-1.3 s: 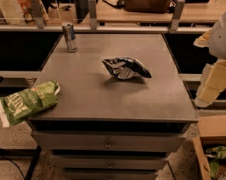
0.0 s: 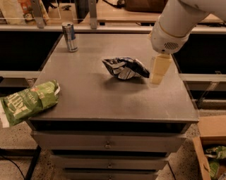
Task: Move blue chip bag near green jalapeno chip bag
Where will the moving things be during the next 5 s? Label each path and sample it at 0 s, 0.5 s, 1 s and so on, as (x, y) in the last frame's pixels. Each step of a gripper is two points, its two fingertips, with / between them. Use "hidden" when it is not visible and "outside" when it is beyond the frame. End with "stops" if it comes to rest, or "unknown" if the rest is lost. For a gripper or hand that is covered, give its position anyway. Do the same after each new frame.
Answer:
blue chip bag: (126, 68) (126, 68) (126, 68) (125, 67) (124, 67) (121, 66) (113, 63) (100, 64) (86, 68) (82, 72) (82, 74)
robot gripper: (154, 86)/(150, 41) (142, 82)/(141, 48) (131, 78)/(132, 54) (123, 74)/(124, 61) (121, 70)/(123, 64) (118, 68)/(120, 62) (111, 65)/(113, 59) (98, 66)/(100, 60) (84, 71)/(87, 64) (80, 74)/(82, 67) (80, 76)/(82, 69)

